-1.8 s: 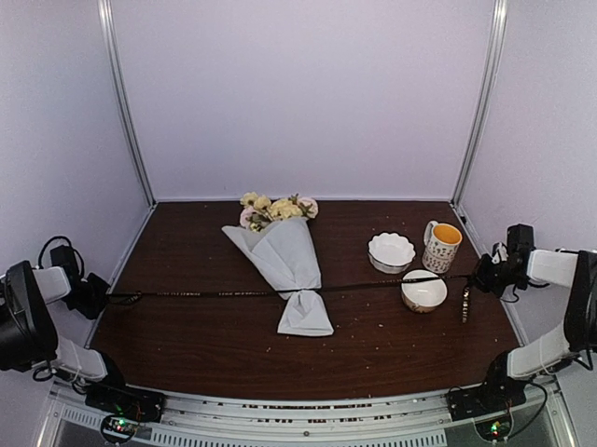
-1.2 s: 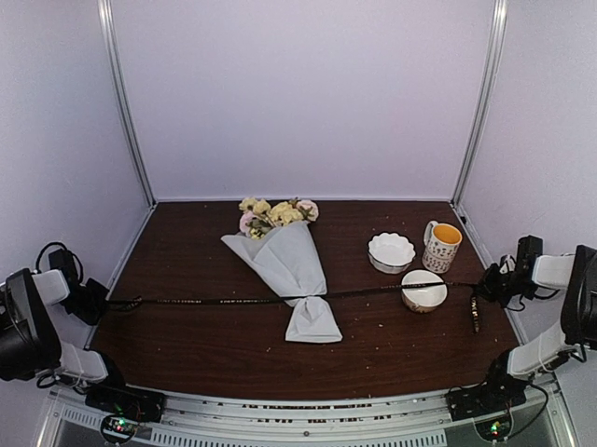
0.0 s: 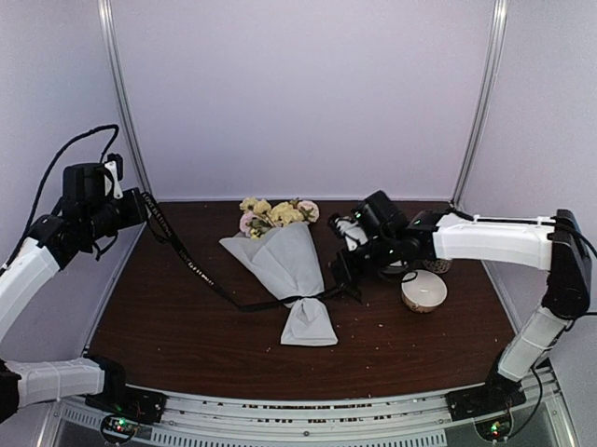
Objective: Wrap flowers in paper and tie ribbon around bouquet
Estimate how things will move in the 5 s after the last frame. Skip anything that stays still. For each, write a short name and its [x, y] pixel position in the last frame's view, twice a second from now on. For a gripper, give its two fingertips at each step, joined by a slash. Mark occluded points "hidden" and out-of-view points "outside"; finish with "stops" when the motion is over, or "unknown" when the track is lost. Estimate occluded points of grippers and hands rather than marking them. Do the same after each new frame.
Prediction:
paper-wrapped flower bouquet: [284, 267] [272, 272] stops
black ribbon with gold lettering: [241, 296] [217, 284] [249, 284] [258, 273] [258, 266] [257, 260] [257, 256] [273, 290] [295, 308] stops
robot's left gripper: [144, 202]/[144, 202] [151, 177]/[151, 177] [186, 168]/[186, 168] [208, 133]/[208, 133] [217, 126]/[217, 126] [213, 117]/[213, 117] [212, 113]/[212, 113] [217, 254]/[217, 254] [210, 313]/[231, 332] [207, 275]/[228, 290] [248, 285]/[263, 311]
robot's right gripper: [333, 273]/[334, 272] [291, 335]/[291, 335] [328, 299]/[356, 288] [232, 281]/[245, 249] [220, 280]/[229, 263] [219, 284]/[220, 282] [219, 284]/[219, 284] [234, 297]/[234, 296] [252, 274]/[253, 274] [258, 270]/[258, 269] [260, 270]/[260, 270]

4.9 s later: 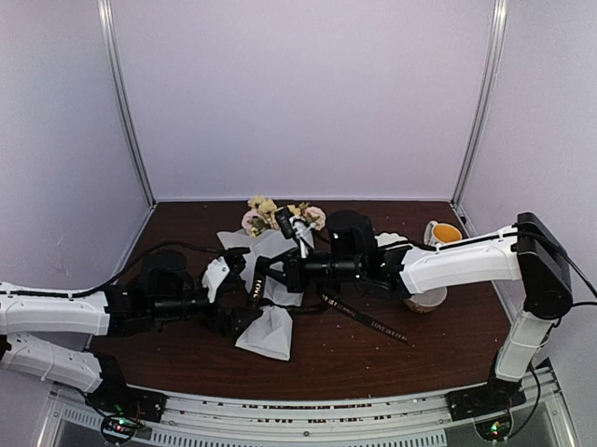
black ribbon with gold lettering: [297, 309] [297, 309] [298, 308] [295, 307] [275, 300] [255, 292] [250, 292] [250, 295] [250, 297] stops
robot's left gripper: [245, 284]/[261, 312] [264, 293]/[264, 293] [275, 290]/[275, 290] [270, 292]/[270, 292] [273, 297]/[273, 297] [274, 306]/[274, 306] [274, 305]/[274, 305] [274, 301]/[274, 301] [274, 300]/[274, 300] [216, 258]/[239, 267] [210, 296]/[220, 300]
robot's right gripper: [260, 268]/[261, 268] [261, 274]/[263, 272] [326, 276]/[344, 265] [340, 315]/[348, 308] [313, 278]/[314, 278] [210, 229]/[225, 227] [264, 218]/[293, 207] [285, 280]/[304, 270] [284, 293]/[284, 293] stops

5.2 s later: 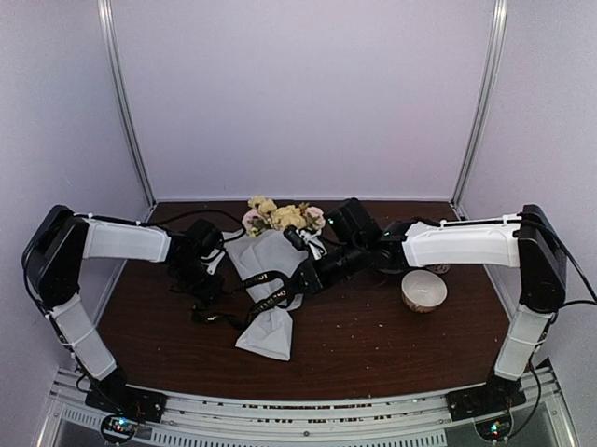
black ribbon with gold lettering: [246, 298] [254, 296] [264, 302] [267, 304] [260, 302] [254, 300] [264, 304] [278, 308] [282, 317] stops
robot's left gripper: [213, 296]/[213, 296] [256, 298]/[256, 298] [321, 315]/[321, 315] [280, 318]/[280, 318] [230, 307]/[230, 307] [195, 298]/[195, 298] [281, 342]/[281, 342] [353, 332]/[354, 340] [319, 303]/[322, 337] [254, 281]/[273, 309] [262, 293]/[271, 309]
robot's right gripper: [285, 290]/[286, 290] [284, 269]/[284, 269] [289, 266]/[289, 266] [296, 271]/[297, 271] [300, 271]/[300, 271] [301, 277]/[302, 277] [300, 272]/[300, 272] [300, 270]/[301, 270] [299, 271]/[300, 271] [283, 273]/[283, 273] [278, 273]/[278, 273]

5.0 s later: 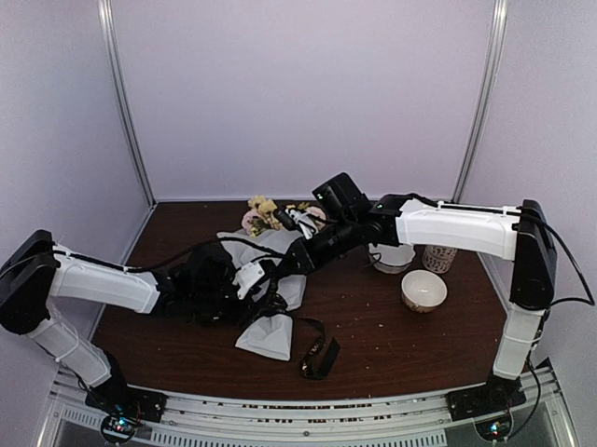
robot's left gripper: [261, 292]/[272, 310] [270, 299]/[270, 299] [277, 296]/[277, 296] [265, 291]/[265, 291] stops
robot's right gripper: [277, 273]/[277, 273] [278, 277]/[279, 276] [282, 289]/[290, 274] [275, 253]/[282, 245] [267, 293]/[270, 291] [265, 300]/[267, 299] [267, 312]/[268, 311] [263, 309]/[265, 308] [258, 305]/[261, 305] [257, 312]/[260, 311] [261, 314]/[261, 314]

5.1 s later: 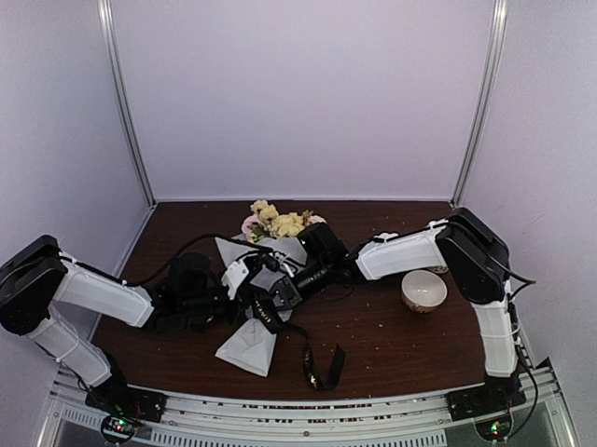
robot's left gripper: [265, 293]/[265, 293] [265, 294]/[265, 294] [266, 296]/[266, 296] [263, 293]/[265, 295] [241, 277]/[255, 289] [223, 276]/[237, 282] [210, 261]/[227, 273] [248, 269]/[258, 294] [254, 278]/[261, 303] [257, 288]/[261, 301] [254, 277]/[259, 292]
robot's right gripper: [260, 310]/[263, 309] [255, 304]/[258, 305] [261, 314]/[264, 313] [264, 311]/[264, 311] [265, 309]/[265, 309] [269, 309]/[269, 309] [269, 309]/[269, 309] [267, 310]/[271, 309] [270, 298]/[273, 298] [266, 299]/[271, 298] [268, 302]/[269, 302]

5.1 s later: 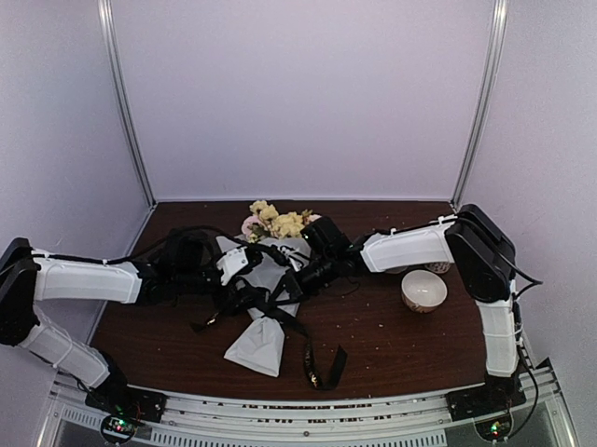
robot's left gripper: [252, 272]/[260, 295] [257, 287]/[262, 309] [264, 286]/[266, 294] [267, 288]/[267, 288] [267, 289]/[267, 289] [267, 290]/[267, 290] [266, 290]/[268, 295] [265, 291]/[268, 298] [258, 287]/[264, 299] [255, 282]/[260, 291] [270, 288]/[272, 292]
robot's right gripper: [270, 303]/[271, 303] [270, 302]/[271, 302] [272, 300]/[272, 300] [274, 302]/[279, 302] [290, 285]/[294, 286] [272, 296]/[276, 297] [265, 296]/[268, 297] [269, 300]/[269, 300] [275, 296]/[275, 296] [283, 299]/[284, 299] [276, 292]/[280, 293]

